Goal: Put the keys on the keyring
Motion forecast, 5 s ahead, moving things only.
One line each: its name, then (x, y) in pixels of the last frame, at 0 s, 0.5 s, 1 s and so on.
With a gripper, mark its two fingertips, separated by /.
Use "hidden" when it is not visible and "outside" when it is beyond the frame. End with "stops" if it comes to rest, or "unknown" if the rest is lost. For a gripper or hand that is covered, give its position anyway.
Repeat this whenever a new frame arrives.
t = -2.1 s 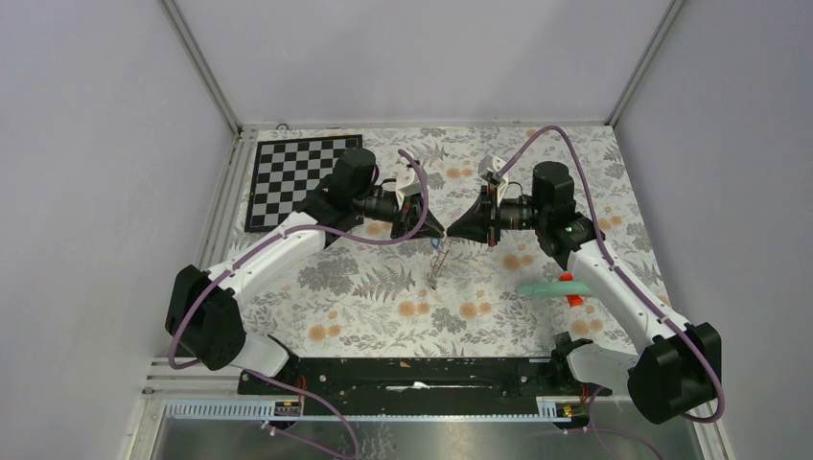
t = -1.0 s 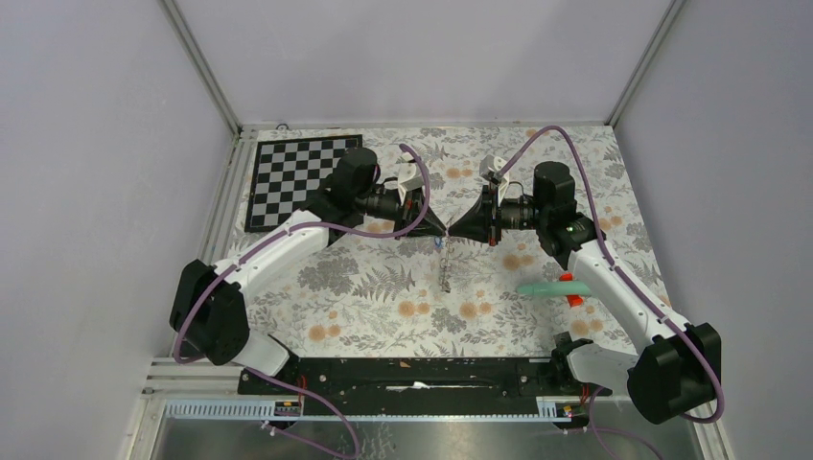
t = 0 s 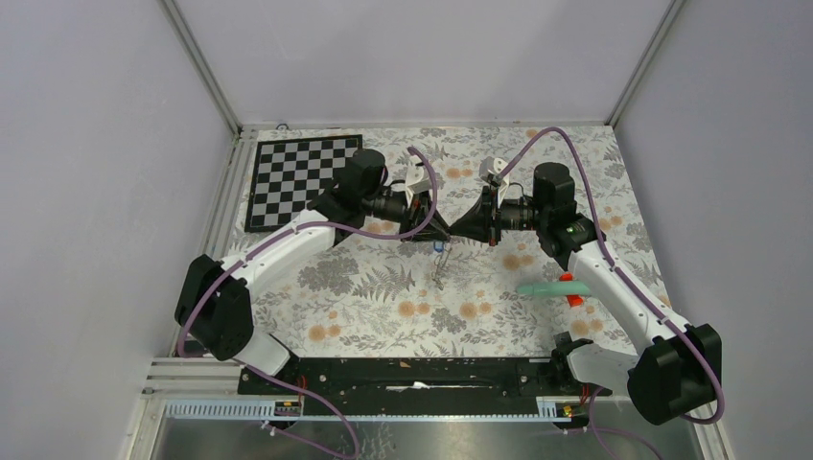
robot's left gripper: (451, 233)/(451, 238) (450, 230)/(449, 244) (440, 218)/(439, 236) (447, 228)/(446, 238) (449, 233)/(448, 237) (443, 235)/(443, 242) (447, 242)/(447, 242) (449, 237)/(449, 238) (457, 232)/(458, 240) (433, 205)/(437, 224) (446, 225)/(446, 234)

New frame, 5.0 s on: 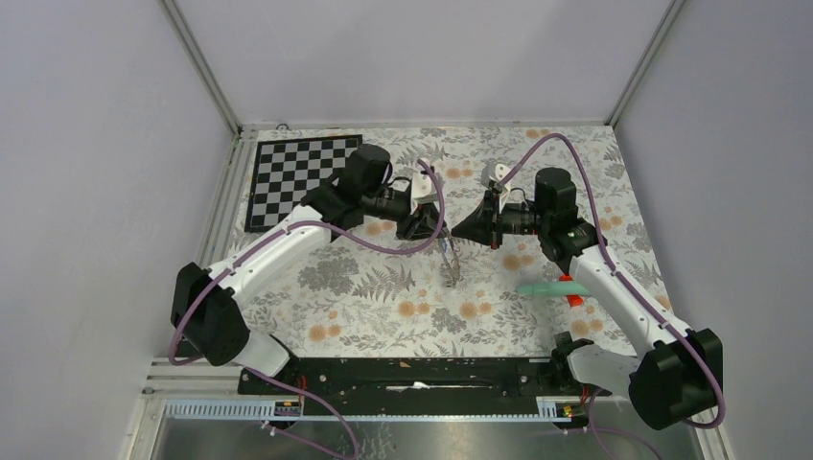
key with blue tag: (446, 244) (443, 244) (443, 243) (450, 244) (444, 246) (440, 249) (443, 247) (444, 247) (443, 245) (442, 237) (440, 227)
robot's left gripper: (446, 225)/(446, 234) (448, 231)/(448, 237) (449, 236)/(449, 237) (454, 240)/(454, 241) (446, 240)/(446, 240) (447, 241)/(447, 241) (446, 241)/(447, 241) (445, 240)/(445, 240) (447, 240)/(447, 240) (431, 211)/(435, 229) (441, 210)/(442, 223)

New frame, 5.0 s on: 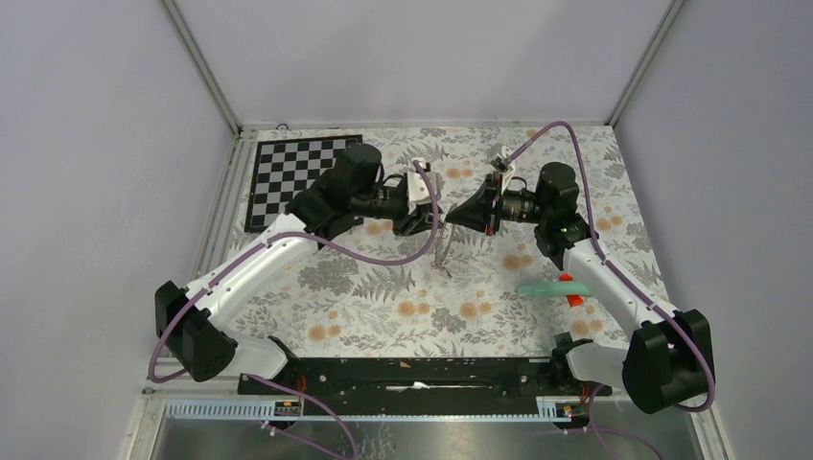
large metal keyring: (443, 245) (442, 245) (440, 243) (446, 239) (451, 238) (451, 235) (455, 249) (457, 259) stops
key with blue tag: (440, 226) (438, 226) (438, 225) (444, 226) (449, 228) (450, 231) (450, 238) stops
robot's left gripper: (442, 211)/(443, 224) (437, 209)/(438, 222) (438, 216)/(438, 216) (443, 217)/(443, 217) (445, 216)/(447, 232) (432, 209)/(435, 231) (450, 219)/(451, 228) (451, 221)/(452, 230) (453, 225)/(453, 230) (455, 229)/(455, 232) (456, 231)/(456, 231)
robot's right gripper: (446, 216)/(446, 216) (447, 214)/(447, 214) (448, 212)/(448, 212) (449, 207)/(449, 207) (454, 202)/(454, 202) (458, 216)/(458, 216) (458, 227)/(458, 227) stops

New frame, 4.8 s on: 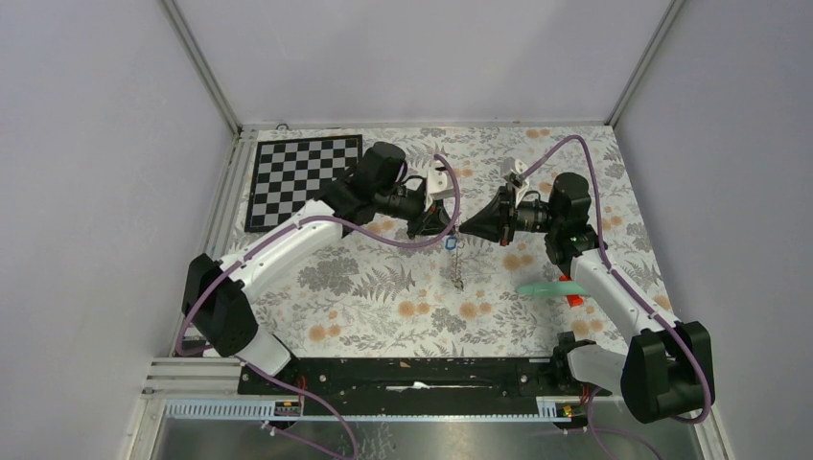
robot's left gripper: (456, 231)/(456, 232) (455, 229)/(455, 229) (454, 235)/(454, 236) (455, 236)/(455, 236) (455, 237)/(455, 237) (453, 233)/(453, 234) (451, 224)/(452, 227) (453, 220)/(453, 228) (445, 215)/(446, 227) (446, 219)/(446, 228) (451, 224)/(451, 227)

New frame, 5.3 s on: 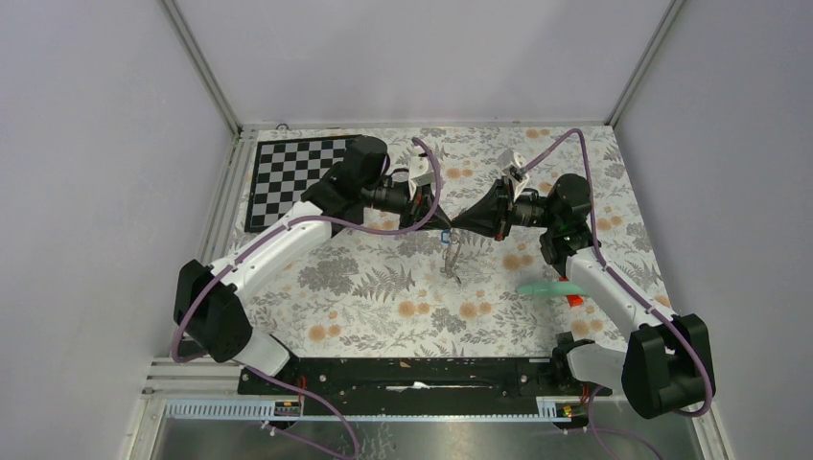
robot's left gripper: (452, 226)/(452, 226) (447, 226)/(447, 226) (446, 234)/(446, 234) (448, 237)/(448, 237) (449, 236)/(449, 237) (449, 236)/(449, 236) (446, 228)/(450, 242) (435, 211)/(440, 242) (441, 218)/(443, 236) (446, 227)/(447, 227) (450, 224)/(450, 226)

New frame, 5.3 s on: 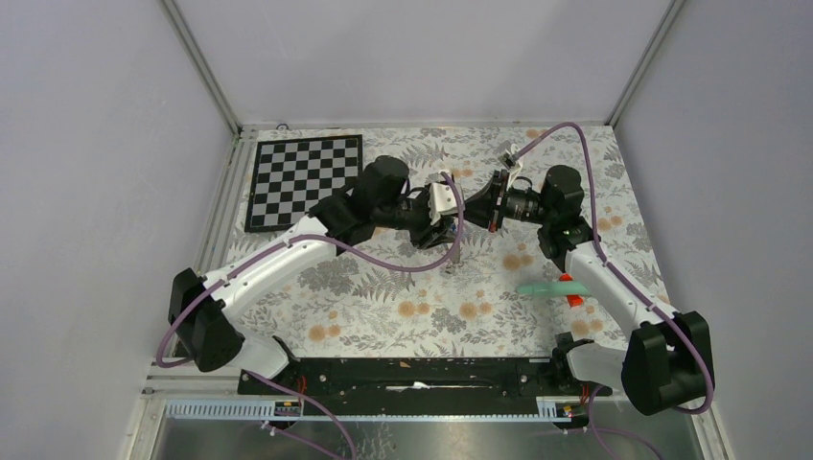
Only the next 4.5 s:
key with blue tag: (453, 230) (451, 233) (450, 236) (449, 239) (449, 239) (448, 241) (447, 243) stops
robot's left gripper: (455, 222)/(457, 238) (432, 198)/(437, 225) (446, 219)/(447, 234) (451, 223)/(451, 230) (454, 227)/(454, 229) (449, 228)/(449, 228) (446, 236)/(446, 236) stops
robot's right gripper: (451, 210)/(451, 210) (453, 219)/(453, 219) (453, 223)/(453, 223) (453, 224)/(453, 224) (453, 224)/(453, 224) (454, 230)/(455, 220) (456, 230)/(457, 217) (454, 234)/(454, 222) (452, 236)/(452, 229) (450, 235)/(450, 235)

